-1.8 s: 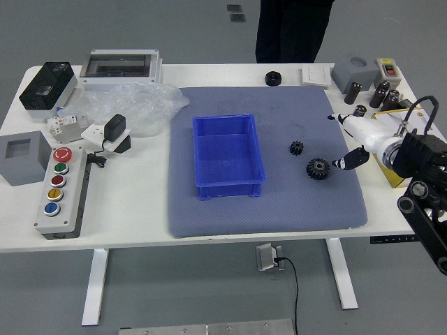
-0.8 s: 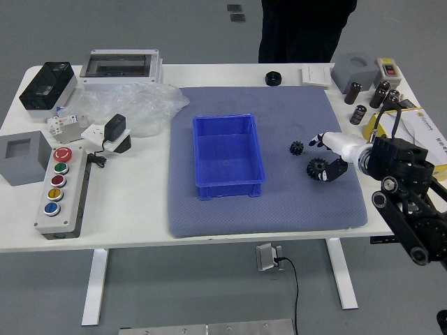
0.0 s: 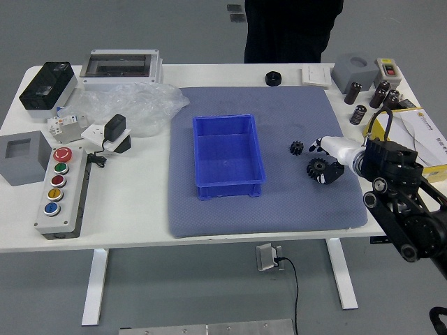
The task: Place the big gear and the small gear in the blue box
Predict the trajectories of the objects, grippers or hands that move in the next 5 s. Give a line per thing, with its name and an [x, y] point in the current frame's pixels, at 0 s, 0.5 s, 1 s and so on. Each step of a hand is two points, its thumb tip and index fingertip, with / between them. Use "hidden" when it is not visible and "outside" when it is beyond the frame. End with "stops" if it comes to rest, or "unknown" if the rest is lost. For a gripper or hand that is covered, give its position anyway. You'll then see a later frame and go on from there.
big black gear: [318, 169] [318, 169] [318, 169] [318, 168] [318, 167] [318, 163] [319, 141] [292, 119] [246, 125] [229, 138] [216, 158]
white and black robot hand: [318, 179]/[309, 150] [317, 182]/[309, 155] [317, 183]/[310, 158] [317, 181]/[310, 158] [317, 179]/[311, 158] [316, 174]/[312, 153] [317, 153]/[315, 130] [291, 133]/[286, 108] [246, 140]/[239, 113] [230, 151]/[219, 120] [239, 142]/[232, 98]

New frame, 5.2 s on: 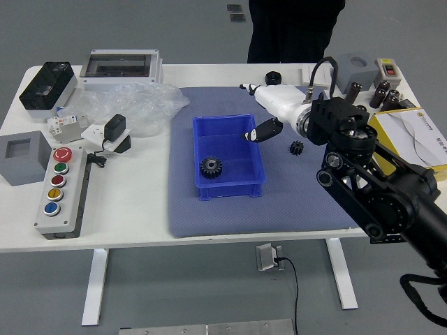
small black gear: [297, 148] [297, 148] [297, 148] [297, 148] [297, 148] [297, 148] [297, 148] [297, 148] [296, 149] [298, 147] [303, 139]
white and black robot hand: [244, 137]/[240, 87] [278, 149]/[279, 125] [287, 148]/[288, 129] [294, 152]/[293, 135] [295, 156]/[293, 139] [295, 157]/[292, 142] [295, 158]/[292, 143] [296, 158]/[293, 143] [296, 159]/[293, 144] [296, 156]/[294, 142] [300, 148]/[300, 133]

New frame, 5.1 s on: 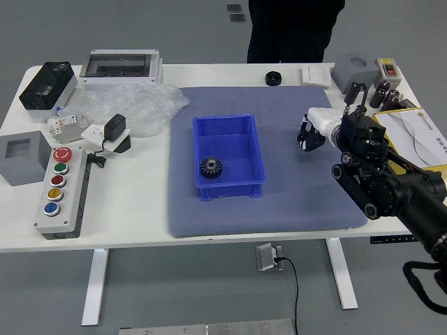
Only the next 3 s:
small black gear: [304, 137] [294, 109] [229, 101] [223, 123] [230, 162] stops
white and black robot hand: [301, 146]/[301, 131] [293, 120]/[290, 102] [230, 114]/[224, 93] [221, 128]/[217, 105] [227, 130]/[227, 102] [258, 104]/[267, 73] [314, 67]/[323, 50]

